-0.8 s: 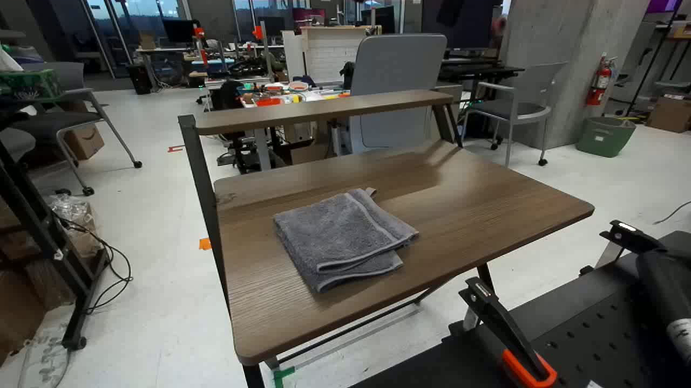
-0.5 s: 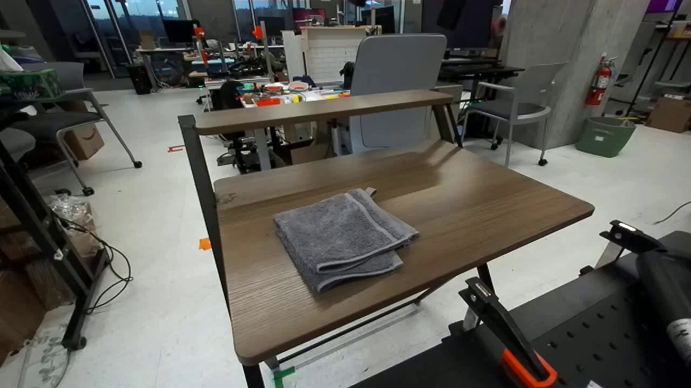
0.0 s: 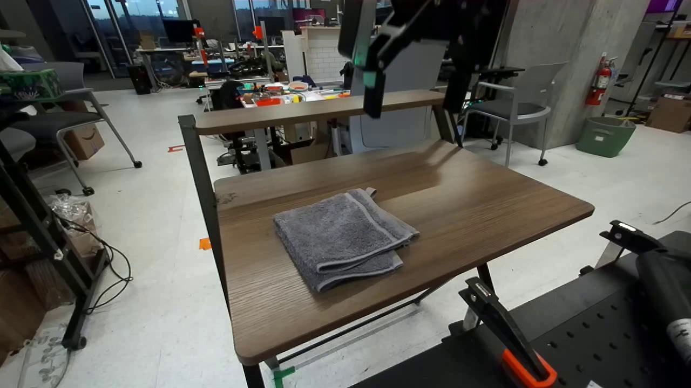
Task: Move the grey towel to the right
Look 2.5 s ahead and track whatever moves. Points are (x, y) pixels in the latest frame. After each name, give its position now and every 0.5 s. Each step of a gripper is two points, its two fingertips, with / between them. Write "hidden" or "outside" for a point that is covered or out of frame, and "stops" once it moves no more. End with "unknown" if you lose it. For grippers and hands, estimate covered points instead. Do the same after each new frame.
grey towel: (343, 238) (344, 239) (344, 239) (350, 234) (368, 219) (380, 209)
robot gripper: (371, 117)/(450, 111) (357, 168)/(429, 156) (343, 219)/(407, 201) (339, 247)/(396, 227) (355, 228)/(405, 216) (366, 216)/(411, 208)

